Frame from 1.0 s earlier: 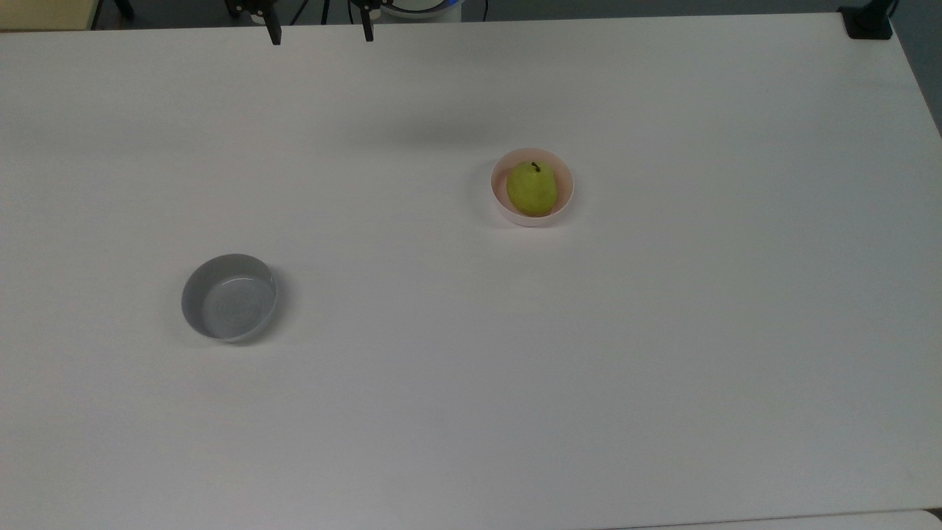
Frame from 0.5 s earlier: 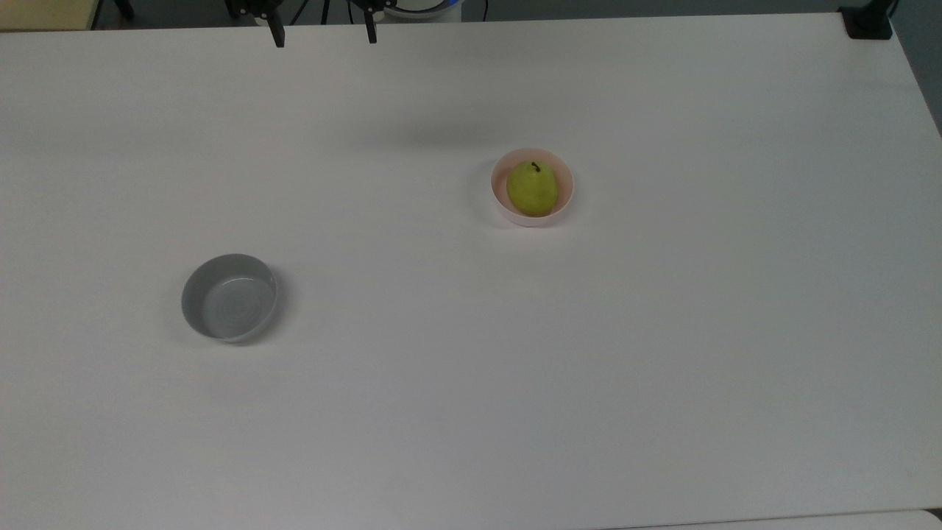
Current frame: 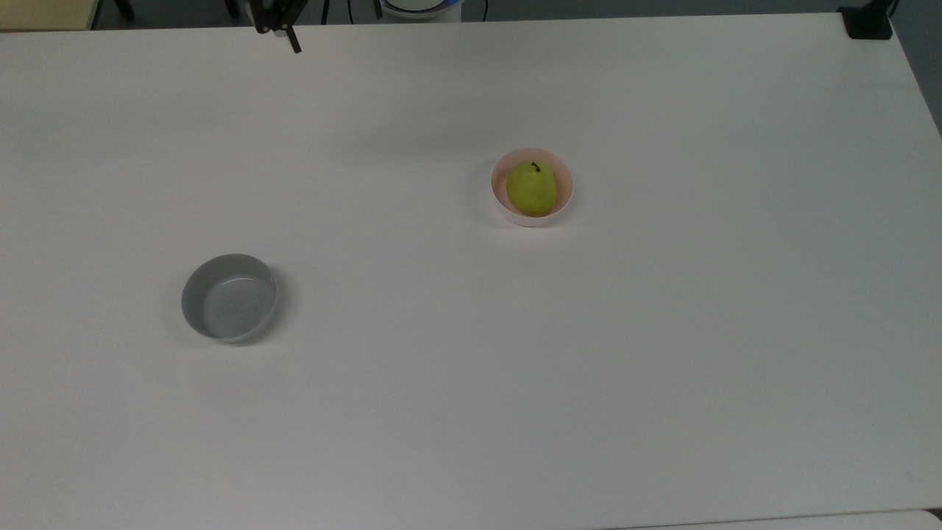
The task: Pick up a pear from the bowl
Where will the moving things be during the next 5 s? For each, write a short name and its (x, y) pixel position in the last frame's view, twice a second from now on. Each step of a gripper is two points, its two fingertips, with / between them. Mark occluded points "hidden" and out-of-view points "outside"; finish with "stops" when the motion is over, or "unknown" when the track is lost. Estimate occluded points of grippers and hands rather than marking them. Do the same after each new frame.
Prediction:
green pear: (531, 188) (531, 188) (531, 188) (531, 188) (531, 188) (531, 188) (527, 162) (466, 114) (373, 87) (305, 109) (268, 154)
gripper: (303, 53)/(381, 25) (410, 88)/(482, 64) (488, 156)/(555, 139) (513, 192)/(577, 176) (525, 201)/(564, 191) (528, 201)/(562, 192) (523, 174)/(560, 165) (457, 112)/(500, 106) (349, 80)/(394, 69) (281, 100)/(327, 93) (240, 149)/(280, 146)

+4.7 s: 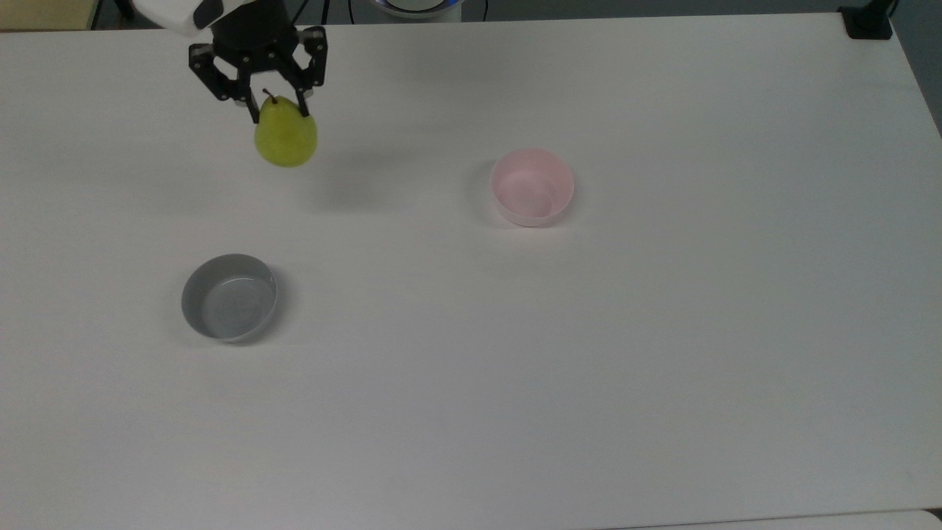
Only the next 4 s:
green pear: (286, 131) (254, 172) (252, 196) stops
gripper: (263, 122)/(306, 118) (233, 165)/(272, 164) (234, 195)/(270, 195) (219, 192)/(274, 192) (193, 162)/(263, 163) (187, 75)/(264, 82) (246, 8)/(326, 19) (263, 33)/(347, 34) (262, 35)/(346, 35)

